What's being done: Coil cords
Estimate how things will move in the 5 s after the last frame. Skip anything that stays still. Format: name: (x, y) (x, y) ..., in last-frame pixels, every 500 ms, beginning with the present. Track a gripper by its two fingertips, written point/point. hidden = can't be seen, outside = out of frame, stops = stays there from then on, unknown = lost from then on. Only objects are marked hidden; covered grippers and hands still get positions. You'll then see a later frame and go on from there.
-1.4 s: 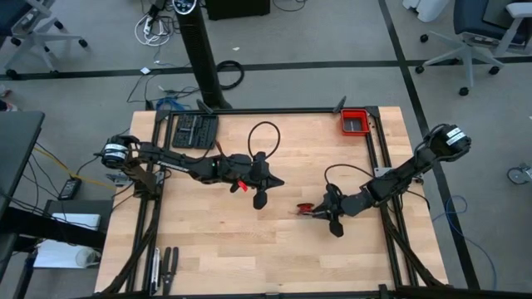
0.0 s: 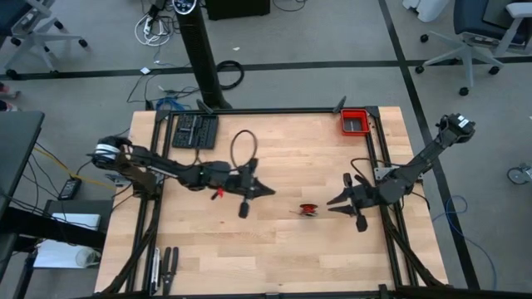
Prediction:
robot's left gripper: (277, 193)/(277, 193) (246, 186)/(246, 186) (244, 185)/(244, 185) (242, 182)/(242, 182) (229, 188)/(229, 188) (221, 187)/(221, 187) (215, 184)/(215, 184) (211, 179)/(211, 179) (211, 179)/(211, 179) (210, 176)/(210, 176) (209, 174)/(209, 174)
robot's right gripper: (328, 209)/(326, 204) (329, 201)/(328, 197) (329, 203)/(328, 198) (330, 201)/(330, 196) (333, 198)/(333, 193) (332, 191)/(332, 186) (329, 174)/(330, 170) (336, 152)/(337, 149) stops

